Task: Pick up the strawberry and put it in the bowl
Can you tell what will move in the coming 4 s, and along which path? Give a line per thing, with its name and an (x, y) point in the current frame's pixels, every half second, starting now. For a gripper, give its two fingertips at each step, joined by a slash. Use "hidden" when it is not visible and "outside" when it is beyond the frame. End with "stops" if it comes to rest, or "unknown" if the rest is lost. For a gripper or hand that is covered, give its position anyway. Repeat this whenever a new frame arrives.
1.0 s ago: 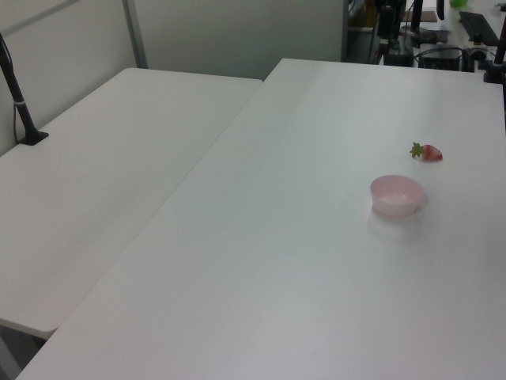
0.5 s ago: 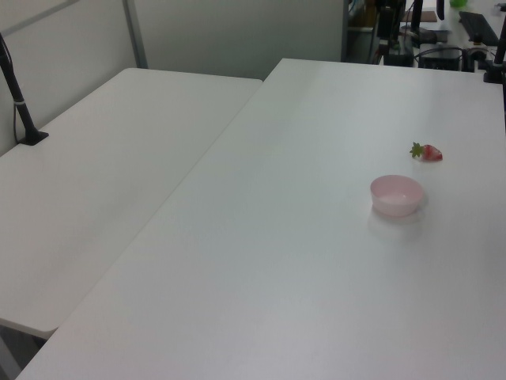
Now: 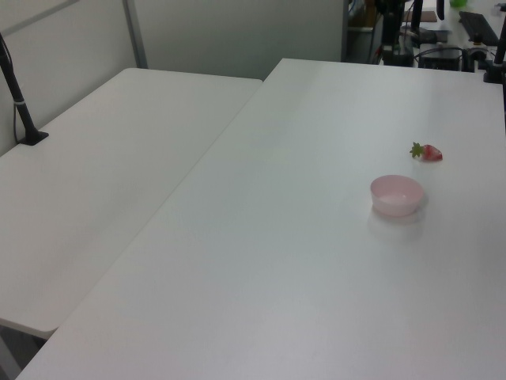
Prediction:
red strawberry: (428, 152) (428, 152) (428, 152) (428, 152) (416, 146) (398, 174) (391, 194) stops
black robot gripper: (387, 63)/(395, 53) (412, 102)/(411, 88) (429, 144)/(427, 128) (430, 158)/(428, 145) (418, 156)/(416, 144) (400, 184)/(400, 170) (385, 195)/(391, 177) (384, 125)/(396, 108) (380, 67)/(398, 55)

